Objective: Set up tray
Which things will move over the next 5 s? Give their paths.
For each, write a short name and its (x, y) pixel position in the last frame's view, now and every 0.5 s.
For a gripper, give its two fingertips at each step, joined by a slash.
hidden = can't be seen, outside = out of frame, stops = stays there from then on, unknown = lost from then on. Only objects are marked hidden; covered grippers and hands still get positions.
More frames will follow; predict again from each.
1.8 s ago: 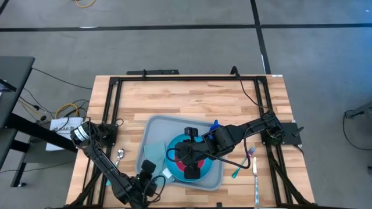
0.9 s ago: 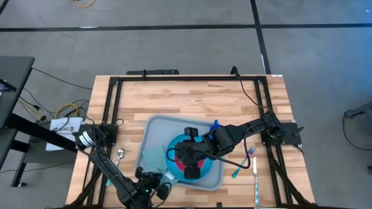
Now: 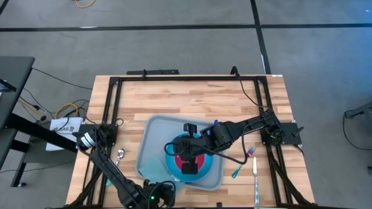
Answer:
robot's left gripper: (172, 187)/(172, 187) (178, 195)/(178, 195) (184, 194)/(180, 194) (176, 187)/(174, 193) (149, 185)/(152, 190) (140, 179)/(143, 181) (146, 176)/(149, 179) (146, 179)/(150, 181) (149, 181)/(152, 184) (149, 182)/(152, 184) (153, 179)/(156, 182)
robot's right gripper: (178, 153)/(178, 148) (178, 153)/(178, 147) (178, 153)/(178, 148) (179, 152)/(179, 147) (181, 152)/(182, 147) (183, 151)/(183, 146) (182, 151)/(182, 146) (173, 152)/(173, 147) (149, 146)/(150, 141) (156, 140)/(158, 135) (154, 131)/(155, 126)

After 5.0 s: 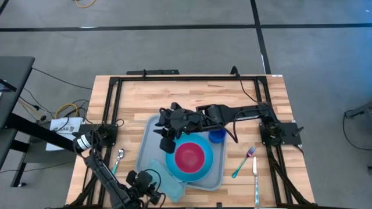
light teal cloth napkin: (162, 181) (162, 181) (163, 181) (163, 181) (163, 181) (163, 181) (163, 181) (163, 181) (163, 181) (161, 175) (158, 168)
robot's left gripper: (153, 179)/(156, 182) (156, 180)/(160, 181) (142, 184)/(152, 182) (139, 180)/(149, 176) (141, 178)/(148, 176) (143, 176)/(145, 176) (142, 174)/(144, 174) (147, 168)/(149, 169) (145, 169)/(145, 169) (143, 158)/(143, 158) (150, 147)/(150, 147)
robot's right gripper: (154, 131)/(155, 126) (154, 121)/(155, 116) (154, 114)/(156, 110) stops

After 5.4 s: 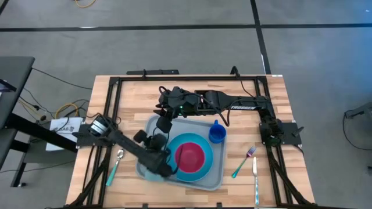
light teal cloth napkin: (155, 162) (155, 153) stops
robot's left gripper: (155, 135)/(155, 135) (151, 127)/(152, 128) (151, 132)/(152, 133) (145, 161)/(147, 162) (143, 170)/(144, 172) (157, 177)/(158, 183) (155, 169)/(156, 174) (156, 168)/(158, 174) (157, 166)/(158, 171) (158, 168)/(158, 168) (165, 166)/(165, 166)

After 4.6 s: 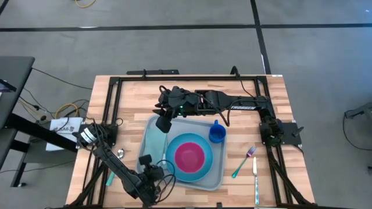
robot's left gripper: (159, 169)/(159, 169) (167, 166)/(167, 166) (169, 168)/(169, 171) (170, 174)/(171, 180) (159, 165)/(160, 165) (148, 158)/(148, 158) (150, 154)/(150, 154) (158, 157)/(158, 157) (147, 152)/(148, 154) (141, 159)/(141, 162) (134, 146)/(136, 149)
robot's right gripper: (153, 111)/(155, 107) (153, 111)/(155, 107) (153, 111)/(155, 107) (153, 111)/(155, 107) (153, 111)/(155, 107) (153, 111)/(155, 107) (153, 111)/(155, 107) (153, 111)/(155, 107) (153, 111)/(155, 107) (154, 110)/(156, 106) (202, 136)/(203, 131)

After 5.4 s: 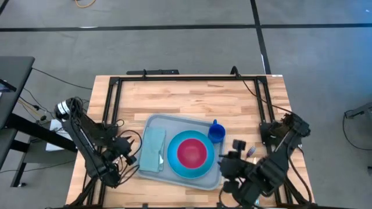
spoon with teal handle: hidden hidden hidden hidden (115, 167) (115, 167) hidden hidden (121, 163) (135, 158) (147, 152)
robot's left gripper: (132, 136)/(134, 139) (132, 137)/(134, 139) (133, 138)/(136, 141) (133, 139)/(135, 142) (126, 152)/(128, 154) (117, 155)/(120, 158) (117, 161)/(121, 164) (116, 160)/(121, 164) (122, 160)/(123, 160) (139, 146)/(139, 146) (149, 138)/(149, 138)
robot's right gripper: (218, 161)/(219, 156) (218, 186)/(219, 181) (212, 206)/(212, 201) (217, 183)/(219, 178) (219, 180)/(221, 176) (218, 180)/(220, 176) (218, 179)/(220, 175) (218, 180)/(220, 175) (218, 180)/(219, 175) (218, 180)/(219, 175) (219, 183)/(221, 178)

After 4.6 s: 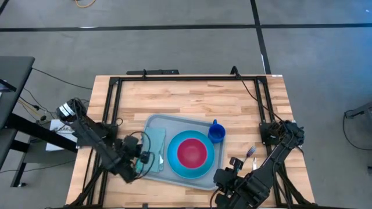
spoon with teal handle: (138, 156) (149, 151) (151, 151) (152, 151) (151, 151) (151, 150) (150, 149) stops
robot's left gripper: (142, 145)/(142, 145) (148, 138)/(148, 138) (146, 141)/(147, 142) (148, 143)/(150, 144) (157, 142)/(159, 143) (162, 137)/(164, 139) (161, 131)/(163, 133) (162, 129)/(163, 131) (162, 125)/(164, 126) stops
robot's right gripper: (218, 180)/(219, 175) (220, 184)/(221, 180) (220, 187)/(222, 182) (219, 186)/(221, 181) (217, 191)/(218, 186) (212, 200)/(213, 195) (230, 172)/(234, 169) (233, 183)/(237, 182) (213, 191)/(216, 188) (224, 178)/(227, 176) (241, 174)/(245, 173)

